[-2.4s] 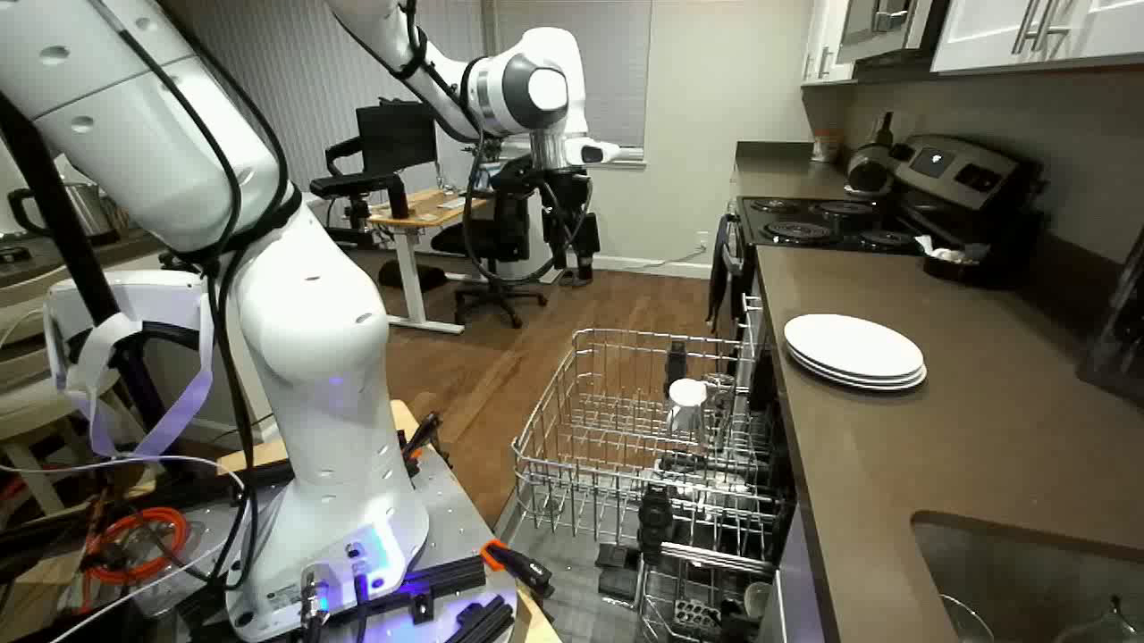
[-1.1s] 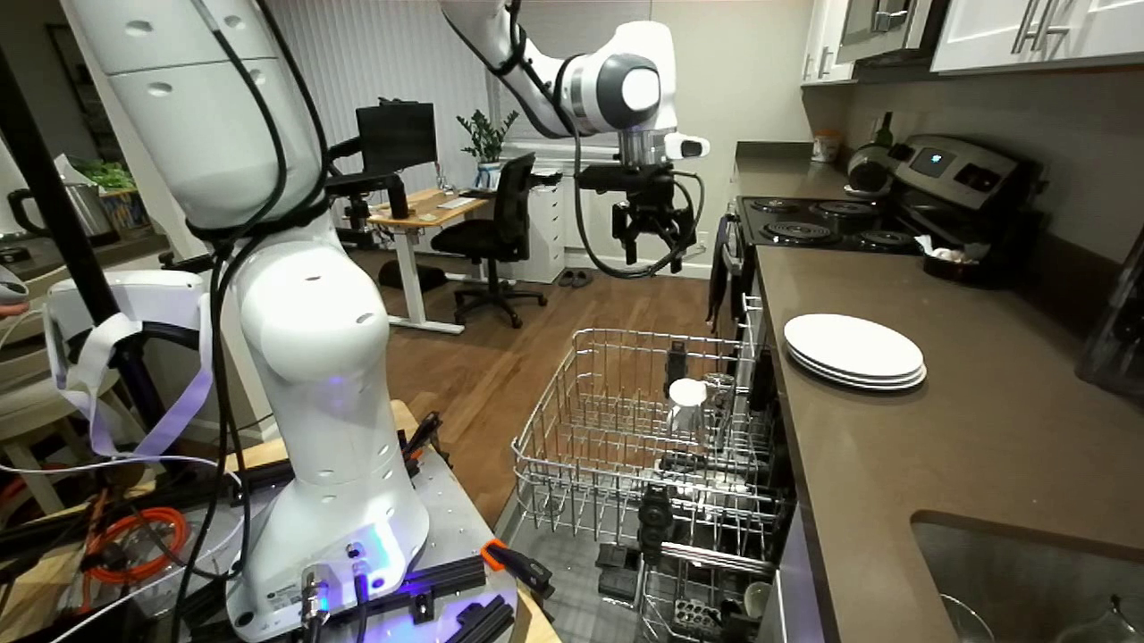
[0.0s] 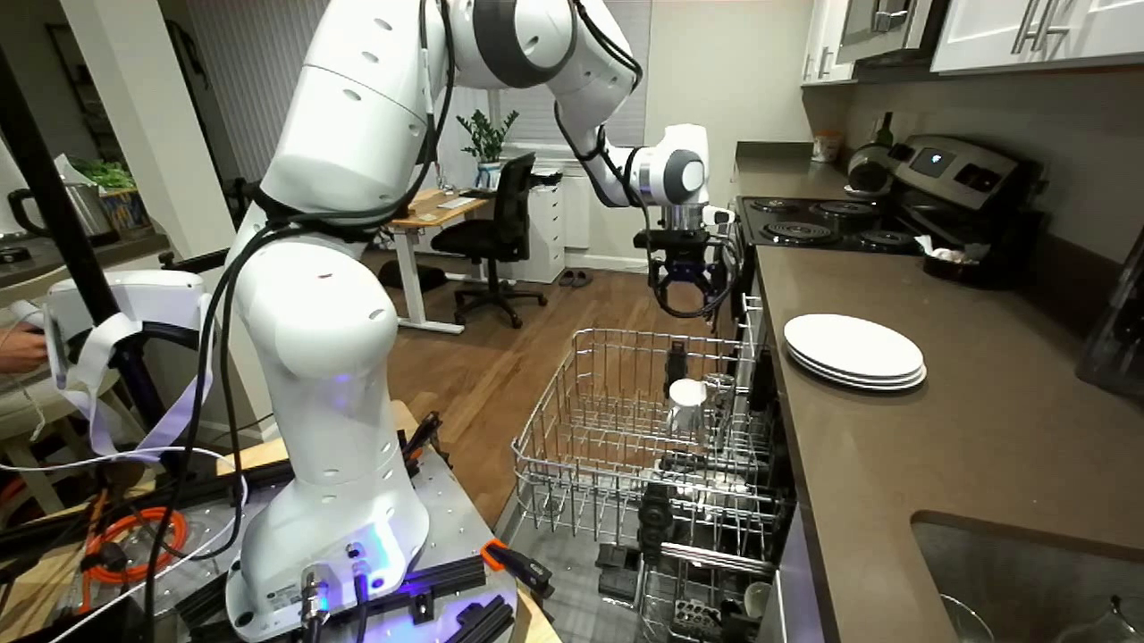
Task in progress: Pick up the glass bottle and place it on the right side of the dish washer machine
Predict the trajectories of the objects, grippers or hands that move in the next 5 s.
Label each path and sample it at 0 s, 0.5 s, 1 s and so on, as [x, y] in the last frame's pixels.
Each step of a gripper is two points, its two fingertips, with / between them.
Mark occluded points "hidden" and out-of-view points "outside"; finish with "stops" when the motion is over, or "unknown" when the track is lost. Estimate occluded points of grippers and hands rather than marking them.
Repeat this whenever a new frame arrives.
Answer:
clear glass bottle: [717, 405] [717, 405] [717, 405] [717, 405] [717, 405] [717, 405] [717, 405] [717, 397] [714, 366] [691, 344] [677, 344]
gripper: [705, 313]/[666, 308] [720, 318]/[681, 313] [715, 338]/[678, 330] [723, 372]/[687, 362] [735, 380]/[699, 371] [734, 393]/[698, 384] [732, 400]/[701, 391] [733, 394]/[702, 386] [732, 361]/[701, 355] [709, 334]/[677, 329] [690, 328]/[662, 322]

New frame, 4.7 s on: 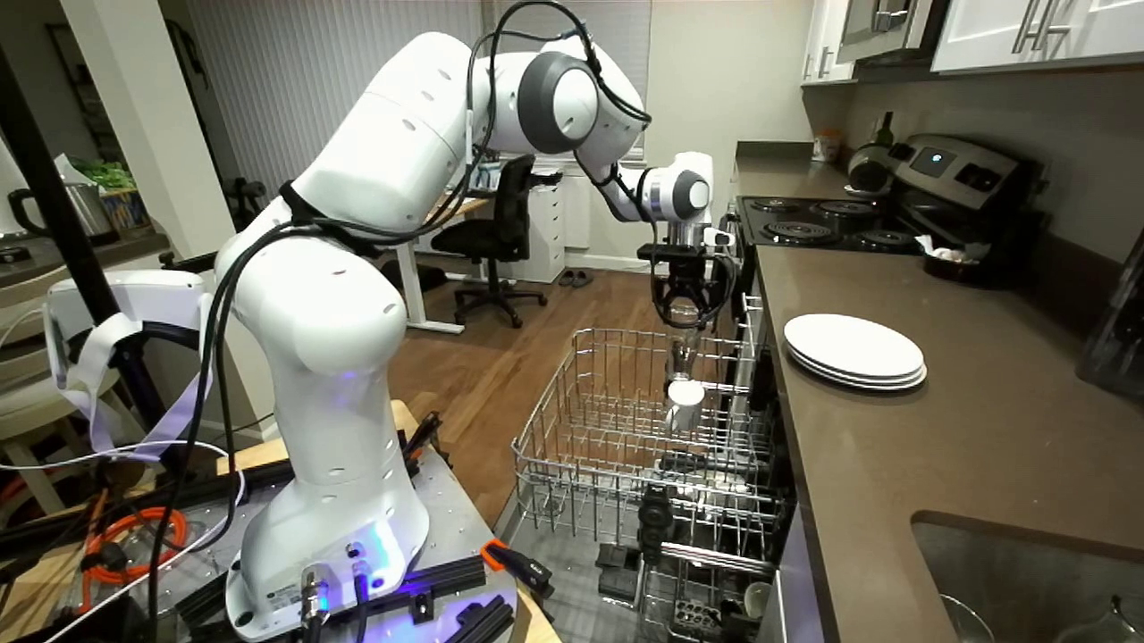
clear glass bottle: [683, 338] [675, 347] [676, 372] [682, 404] [704, 404] [711, 412] [711, 429] [714, 442] [719, 452] stops
gripper: [700, 331]/[669, 325] [687, 337]/[660, 328] [673, 383]/[655, 366] [680, 410]/[666, 388] [713, 393]/[697, 371] [718, 403]/[704, 380] [719, 420]/[707, 395] [724, 432]/[712, 406] [729, 439]/[717, 413] stops

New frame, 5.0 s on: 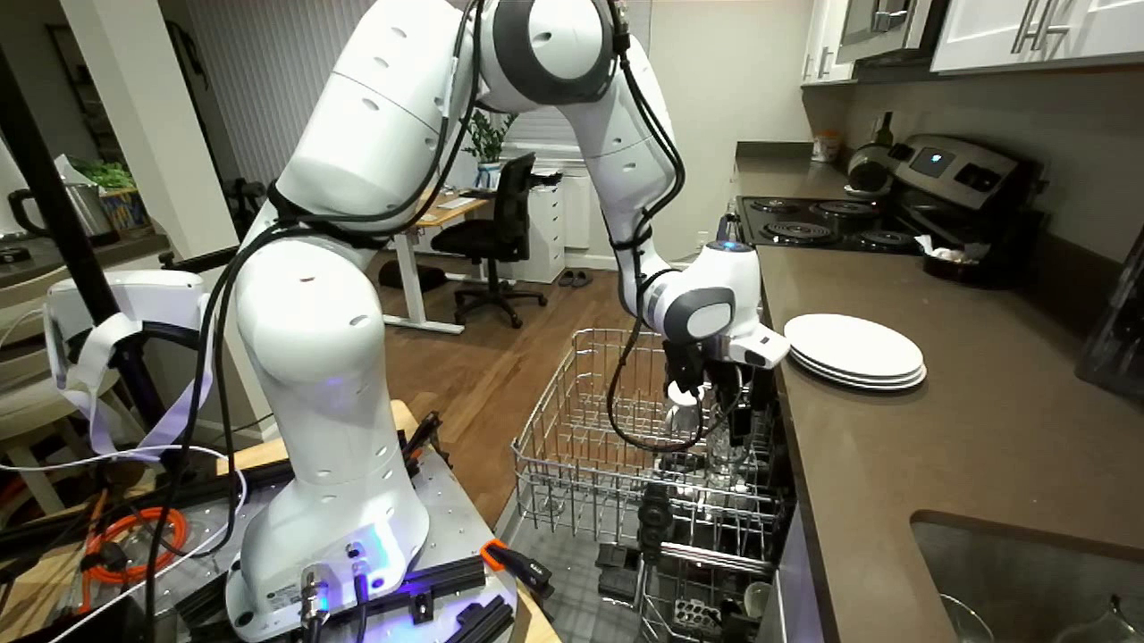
gripper: [735, 445]/[722, 417] [741, 425]/[727, 399] [733, 432]/[720, 406] [729, 445]/[716, 418] [724, 448]/[712, 421] [714, 458]/[704, 430] [713, 463]/[702, 435] [712, 466]/[701, 437] [706, 457]/[693, 426] [701, 417]/[686, 390] [675, 377]/[656, 352]

